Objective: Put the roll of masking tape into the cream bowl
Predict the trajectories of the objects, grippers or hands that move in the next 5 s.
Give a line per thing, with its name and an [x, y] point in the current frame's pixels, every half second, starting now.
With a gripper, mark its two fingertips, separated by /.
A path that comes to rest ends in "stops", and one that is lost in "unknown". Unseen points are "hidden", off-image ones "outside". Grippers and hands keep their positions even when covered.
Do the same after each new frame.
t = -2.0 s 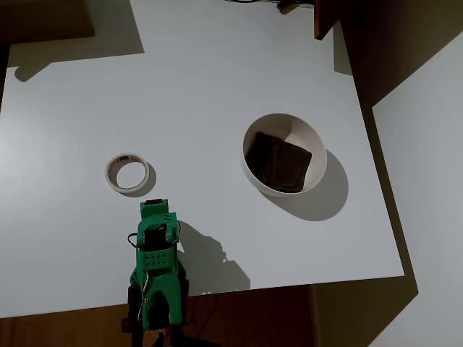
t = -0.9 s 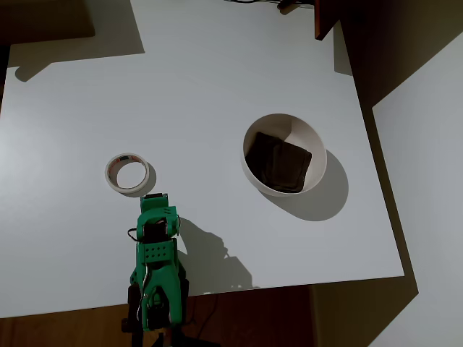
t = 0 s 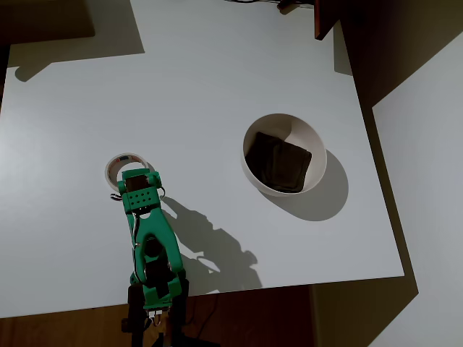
roll of masking tape: [127, 173] [127, 173] [127, 173] [127, 173] [137, 174] [132, 169] [140, 160] [171, 154] [218, 150] [269, 147] [288, 154]
gripper: [140, 191]/[139, 177] [138, 194]/[137, 180] [138, 193]/[137, 180] [138, 195]/[137, 185] [138, 195]/[138, 192] [135, 191]/[135, 189] [140, 181]/[140, 178] [166, 177]/[167, 174] [220, 163]/[222, 161] [266, 158]/[269, 156] [274, 165]/[277, 163]

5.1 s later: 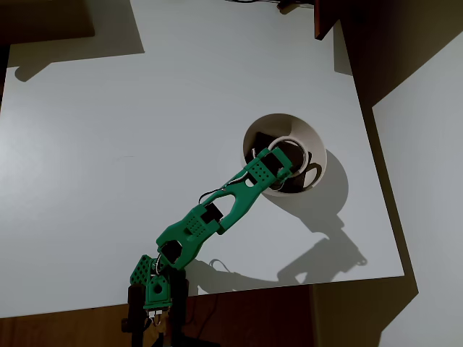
roll of masking tape: [288, 157] [289, 165] [280, 164] stops
gripper: [274, 168]/[276, 166] [277, 172]/[283, 168] [279, 169]/[283, 166] [279, 162]/[279, 162] [240, 139]/[240, 139] [174, 151]/[174, 151] [156, 176]/[156, 176] [151, 192]/[151, 192] [154, 201]/[154, 201] [155, 207]/[155, 207] [156, 207]/[156, 206]

